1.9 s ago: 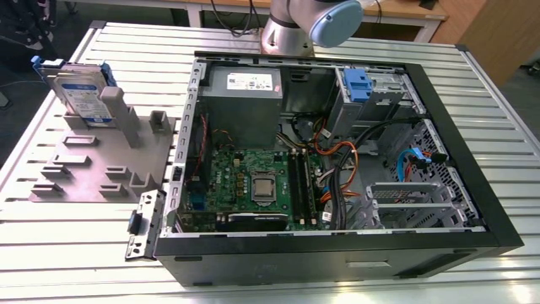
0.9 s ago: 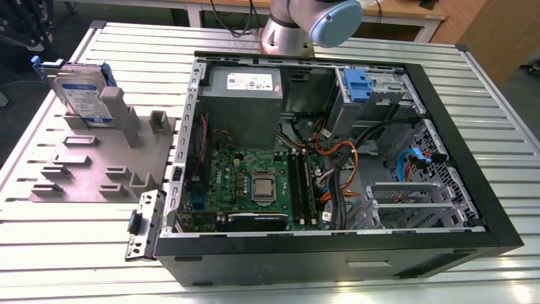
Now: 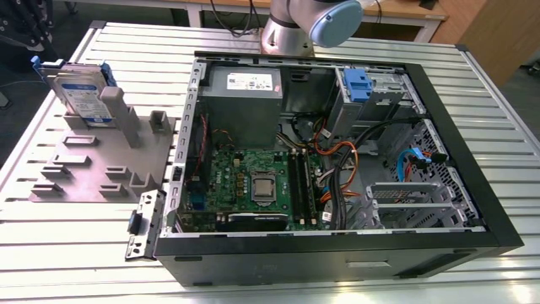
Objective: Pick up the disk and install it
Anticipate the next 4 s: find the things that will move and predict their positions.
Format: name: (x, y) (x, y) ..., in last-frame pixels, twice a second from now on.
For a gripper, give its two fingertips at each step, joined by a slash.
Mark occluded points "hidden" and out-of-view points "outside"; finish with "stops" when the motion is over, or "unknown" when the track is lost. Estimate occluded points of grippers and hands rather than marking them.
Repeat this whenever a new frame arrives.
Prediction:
gripper: (52, 59)/(52, 59) (52, 59)/(52, 59) (50, 58)/(50, 59) (49, 58)/(49, 59) (49, 58)/(48, 59) (49, 58)/(48, 59) (52, 56)/(46, 63) (55, 52)/(44, 66) (56, 51)/(42, 67)

